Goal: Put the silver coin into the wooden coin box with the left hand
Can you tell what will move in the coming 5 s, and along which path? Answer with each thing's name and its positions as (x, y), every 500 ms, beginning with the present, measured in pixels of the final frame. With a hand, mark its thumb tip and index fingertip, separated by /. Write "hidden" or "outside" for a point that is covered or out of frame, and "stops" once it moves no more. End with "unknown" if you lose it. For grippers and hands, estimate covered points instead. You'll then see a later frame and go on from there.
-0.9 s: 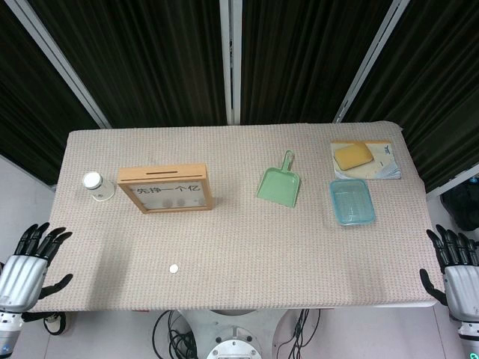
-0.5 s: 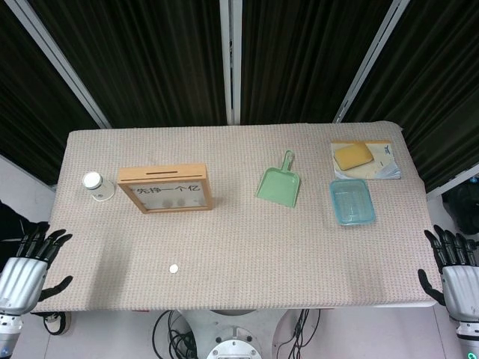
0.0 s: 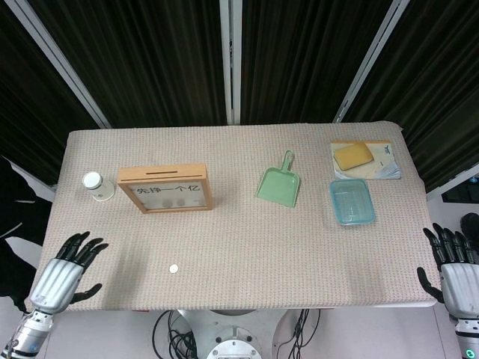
silver coin: (174, 268) (174, 268) (174, 268) (174, 268) (174, 268) (174, 268) (174, 268) (174, 268) (175, 268) (173, 267) (138, 247)
left robot hand: (100, 285)/(108, 245) (137, 289)/(149, 253) (159, 287)/(168, 260) (168, 281)/(176, 266) (168, 278)/(175, 267) (170, 276)/(175, 268) (171, 273)/(176, 268) (173, 272)/(174, 265) (173, 269)/(173, 265) (171, 268)/(171, 265) (136, 249)/(135, 245)
right robot hand: (420, 268)/(424, 229) (428, 270)/(436, 230) (426, 271)/(433, 232) (428, 270)/(436, 230) (430, 271)/(438, 231) (430, 271)/(438, 231) (433, 271)/(440, 232) (433, 271)/(442, 232) (434, 271)/(443, 231) (436, 271)/(444, 232) (433, 270)/(440, 231)

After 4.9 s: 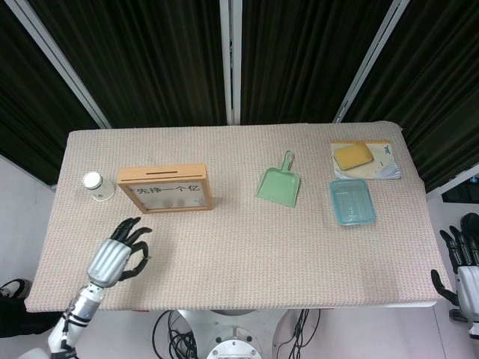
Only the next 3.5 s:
silver coin: (148, 258) (96, 201) (129, 186) (152, 175) (156, 171) (158, 170) (158, 172) hidden
left robot hand: (146, 260)/(146, 256) (94, 203)/(93, 200) (128, 188)/(127, 184) (150, 176)/(149, 172) (154, 172)/(153, 168) (156, 172)/(155, 168) (156, 174)/(155, 170) (154, 174)/(159, 156)

